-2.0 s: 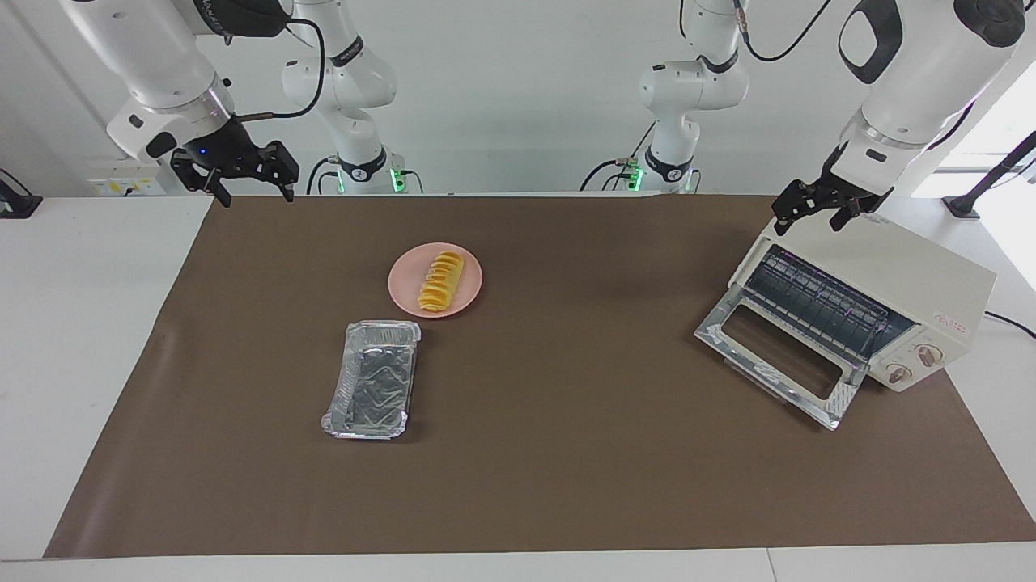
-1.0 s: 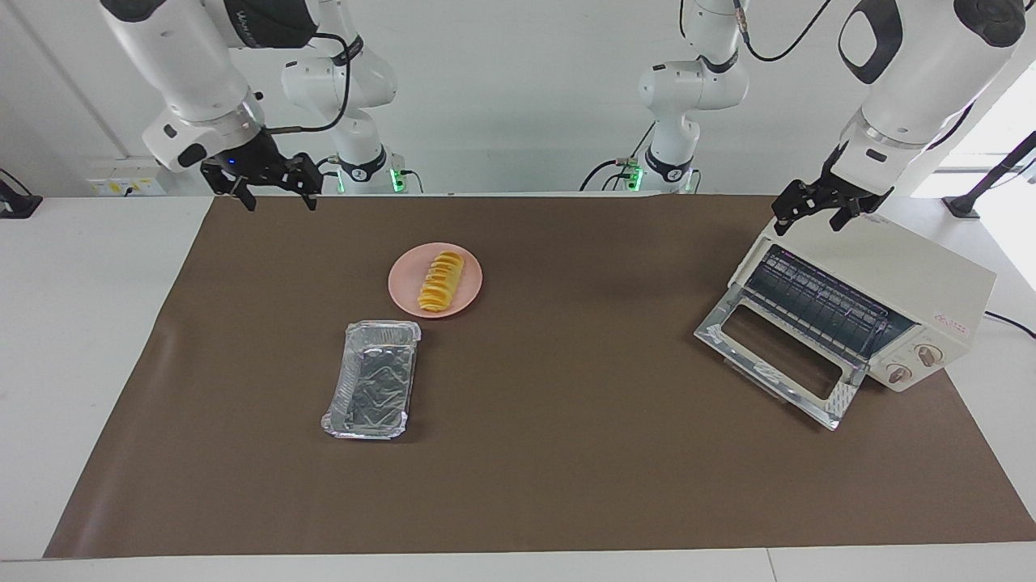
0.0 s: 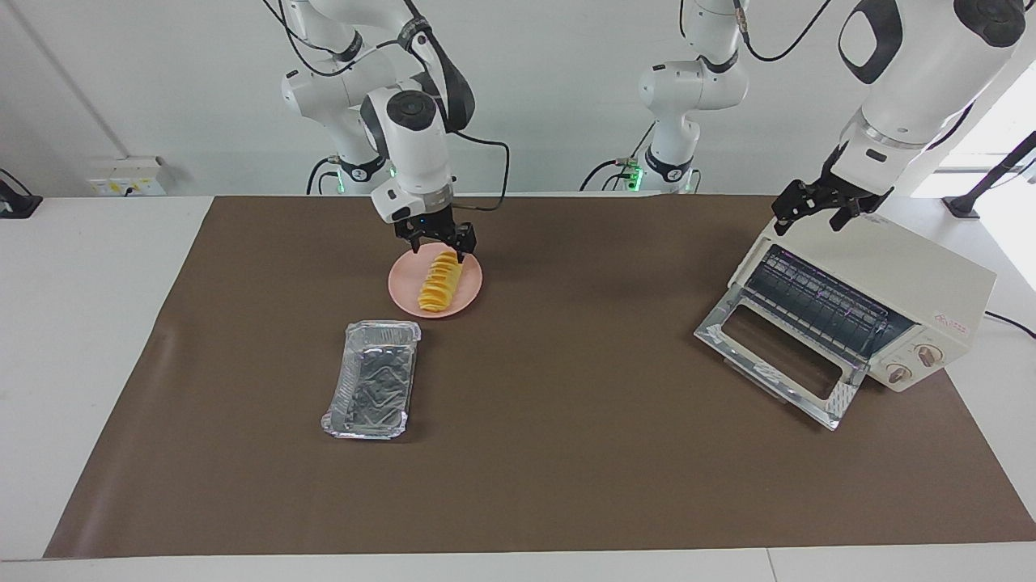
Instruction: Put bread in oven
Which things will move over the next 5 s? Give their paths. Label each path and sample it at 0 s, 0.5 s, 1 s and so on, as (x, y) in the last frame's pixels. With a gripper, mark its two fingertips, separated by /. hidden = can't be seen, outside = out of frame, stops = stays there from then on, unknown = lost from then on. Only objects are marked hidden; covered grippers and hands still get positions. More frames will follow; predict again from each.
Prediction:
yellow ridged bread loaf: (440, 281) (440, 281) (439, 281) (439, 279) (397, 299) (376, 351) (374, 382) (382, 391) stops
robot's right gripper: (418, 252)/(459, 261) (421, 276)/(459, 284) (427, 286)/(453, 293) (437, 288)/(446, 290) (395, 302)/(402, 303) (370, 364)/(377, 364) (371, 394)/(378, 393) (373, 398)/(385, 398) (346, 391)/(394, 390) (317, 383)/(366, 380) (324, 391)/(360, 388)

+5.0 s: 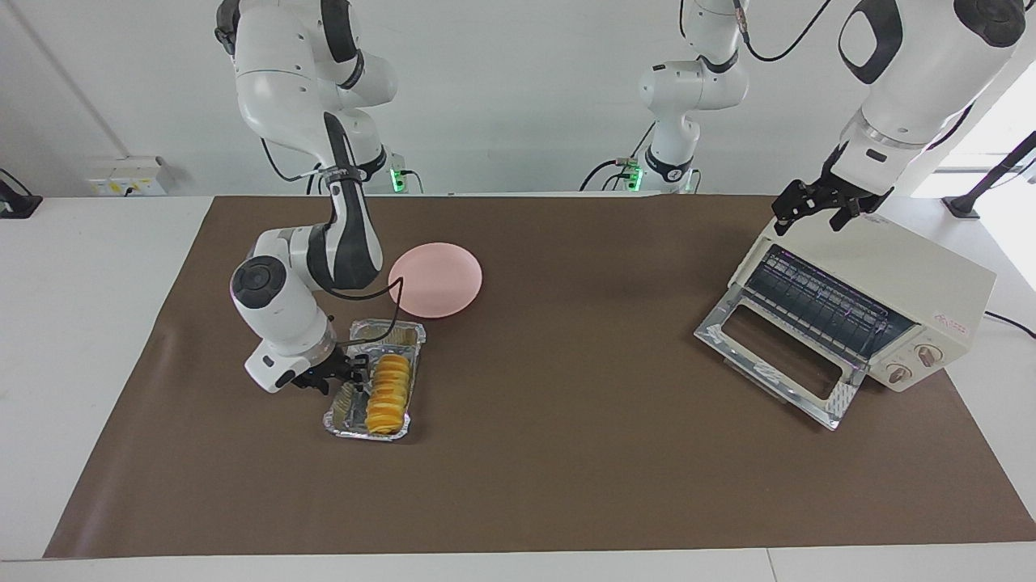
yellow ridged bread loaf: (388, 394) (389, 389) (409, 372) (518, 333) (603, 315) (594, 334) stops
aluminium foil tray: (376, 380) (374, 376) (398, 359) (512, 319) (603, 304) (591, 322) stops
robot's left gripper: (783, 231)/(836, 226) (783, 231)/(836, 226) (783, 231)/(836, 226) (783, 231)/(836, 226) (783, 231)/(836, 226) (783, 231)/(835, 225) (778, 230)/(831, 225) (756, 231)/(810, 230) (704, 250)/(757, 252) (595, 301)/(644, 302) (536, 317)/(580, 319)
robot's right gripper: (325, 391)/(359, 388) (344, 389)/(345, 389) (356, 372)/(357, 371) (494, 319)/(495, 319) (563, 315)/(564, 315) (556, 330)/(557, 330) (554, 335)/(558, 334) (541, 333)/(577, 330) (456, 327)/(505, 326) (350, 306)/(401, 300) (268, 273)/(324, 263)

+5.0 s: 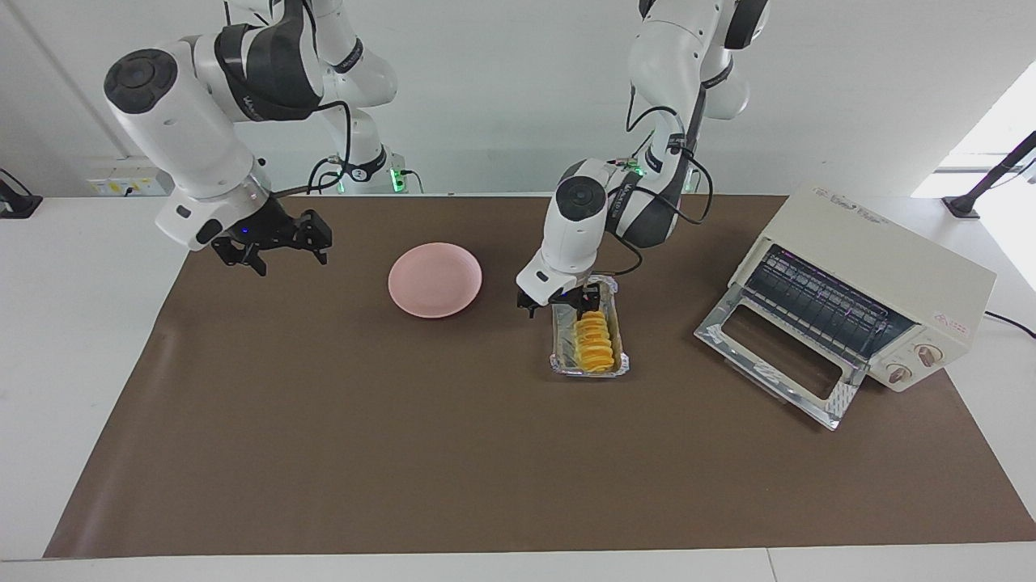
yellow ridged bread loaf: (592, 338) (592, 338) (598, 339) (633, 343) (732, 343) (796, 324) (815, 312) (822, 306) stops
aluminium foil tray: (588, 327) (588, 327) (594, 329) (628, 333) (723, 333) (791, 320) (810, 309) (817, 304) stops
robot's left gripper: (534, 317)/(578, 319) (536, 325)/(571, 325) (554, 328)/(554, 328) (591, 335)/(592, 335) (704, 340)/(705, 340) (768, 336)/(769, 336) (800, 328)/(800, 327) (806, 321)/(806, 321) (803, 314)/(803, 314) (800, 325)/(813, 308) (805, 341)/(839, 310)
robot's right gripper: (264, 270)/(320, 260) (229, 243)/(288, 236) (217, 232)/(277, 226) (219, 220)/(278, 214) stops

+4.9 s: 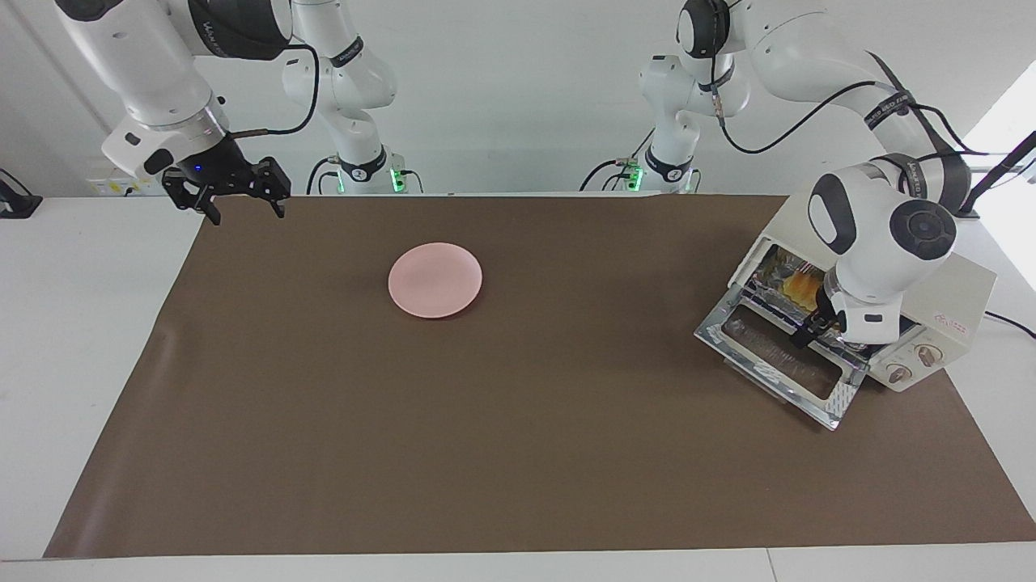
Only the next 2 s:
robot's left gripper: (801, 342)/(834, 311) (812, 292)/(857, 272) (785, 241)/(837, 234) (782, 227)/(835, 223) (780, 228)/(833, 224)

